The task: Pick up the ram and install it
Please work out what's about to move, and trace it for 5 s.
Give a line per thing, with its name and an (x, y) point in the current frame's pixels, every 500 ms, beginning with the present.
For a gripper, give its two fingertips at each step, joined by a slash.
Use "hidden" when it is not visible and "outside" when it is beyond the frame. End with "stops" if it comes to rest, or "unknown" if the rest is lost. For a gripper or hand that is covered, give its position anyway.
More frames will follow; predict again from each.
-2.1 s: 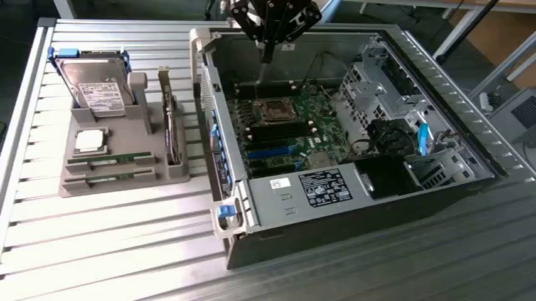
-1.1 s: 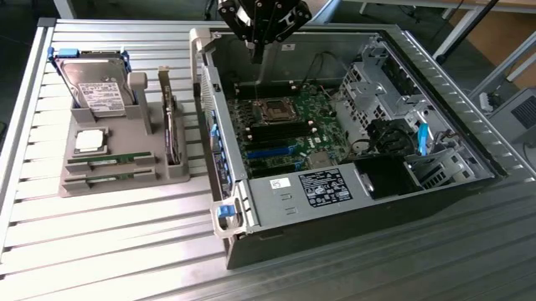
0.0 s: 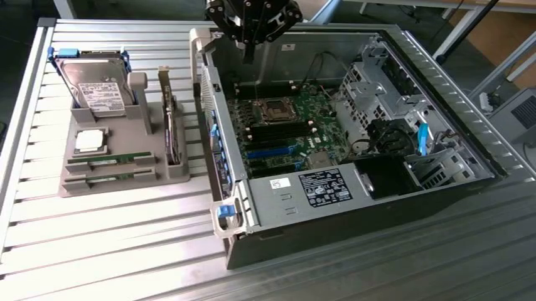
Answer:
gripper: (249, 61)/(249, 61) (246, 61)/(246, 61) (242, 61)/(242, 61) (239, 61)/(239, 61) (236, 61)/(236, 61) (234, 61)/(234, 61) (232, 61)/(232, 61) (231, 61)/(231, 61) (228, 61)/(228, 61) (224, 61)/(224, 61) (222, 62)/(222, 62)

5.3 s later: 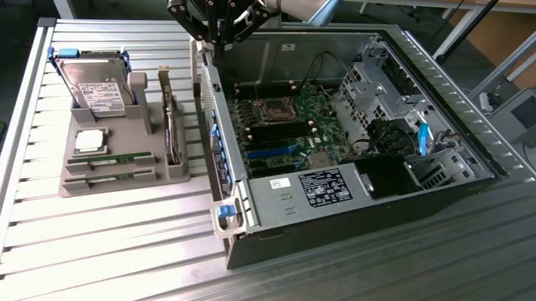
gripper: (220, 62)/(220, 62) (217, 62)/(217, 62) (215, 62)/(215, 62) (213, 62)/(213, 62) (211, 62)/(211, 62) (208, 62)/(208, 62) (204, 62)/(204, 62) (201, 63)/(201, 63) stops

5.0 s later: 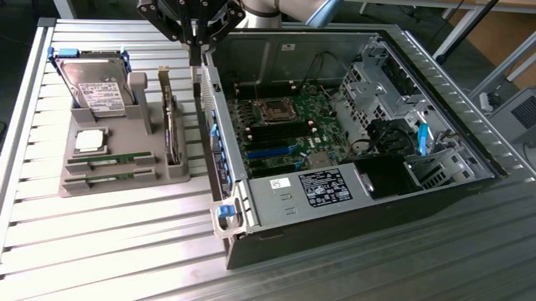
gripper: (198, 63)/(198, 63) (195, 63)/(195, 63) (193, 63)/(193, 63) (191, 63)/(191, 63) (186, 63)/(186, 63) (184, 63)/(184, 63) (182, 63)/(182, 63) (178, 63)/(178, 63) (176, 64)/(176, 64) stops

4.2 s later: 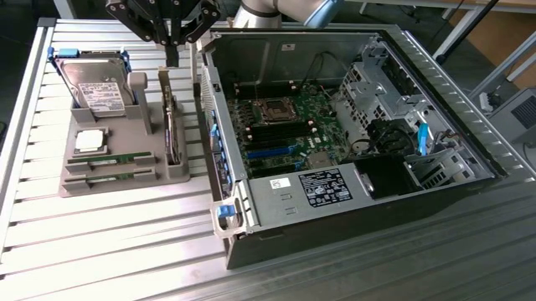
gripper: (176, 64)/(176, 64) (173, 64)/(173, 64) (171, 64)/(171, 64) (170, 64)/(170, 64) (169, 64)/(169, 64) (168, 64)/(168, 64) (165, 64)/(165, 64) (159, 64)/(159, 64) (153, 64)/(153, 64) (151, 64)/(151, 64) (144, 65)/(144, 65)

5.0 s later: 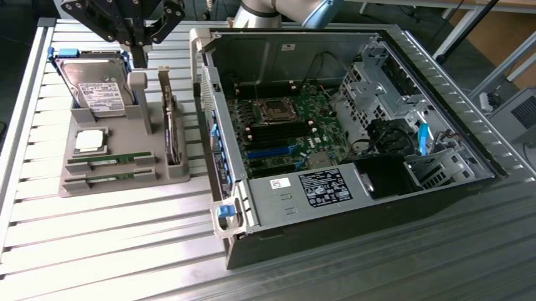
gripper: (144, 65)/(144, 65) (143, 65)/(143, 65) (142, 65)/(142, 65) (140, 65)/(140, 65) (140, 65)/(140, 65) (139, 65)/(139, 65) (137, 65)/(137, 65) (135, 65)/(135, 65) (134, 65)/(134, 65) stops

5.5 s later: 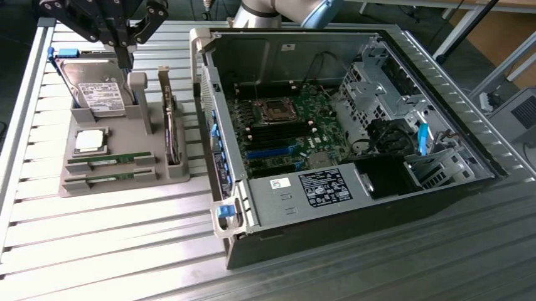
gripper: (130, 65)/(130, 65) (130, 67)/(130, 67) (130, 73)/(130, 73) (130, 77)/(130, 77) (130, 80)/(130, 80) (130, 83)/(130, 83) (130, 85)/(130, 85) (130, 86)/(130, 86) (130, 88)/(130, 88) stops

